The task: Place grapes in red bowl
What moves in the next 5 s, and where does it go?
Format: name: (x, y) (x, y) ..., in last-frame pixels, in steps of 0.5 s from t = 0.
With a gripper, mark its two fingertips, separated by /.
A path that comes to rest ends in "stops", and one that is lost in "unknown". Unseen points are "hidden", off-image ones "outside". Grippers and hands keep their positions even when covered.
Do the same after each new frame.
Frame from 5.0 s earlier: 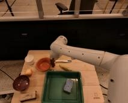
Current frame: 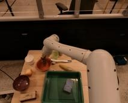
robot's right gripper: (44, 58)/(44, 58) (44, 59)/(44, 58) (44, 59)/(43, 59) (44, 59)/(43, 59) (44, 59)/(43, 59) (45, 59)/(44, 59) (45, 60)/(44, 59) (45, 60)/(44, 60) (46, 60)/(44, 60) stops

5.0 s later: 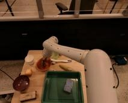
robot's right gripper: (46, 60)/(44, 60) (47, 60)/(44, 60) (47, 61)/(44, 61) (48, 61)/(43, 61) (48, 61)/(43, 61) (49, 61)/(43, 61) (49, 61)/(43, 61) (49, 61)/(44, 61) (50, 61)/(44, 61) (51, 61)/(42, 61) (53, 61)/(41, 61)

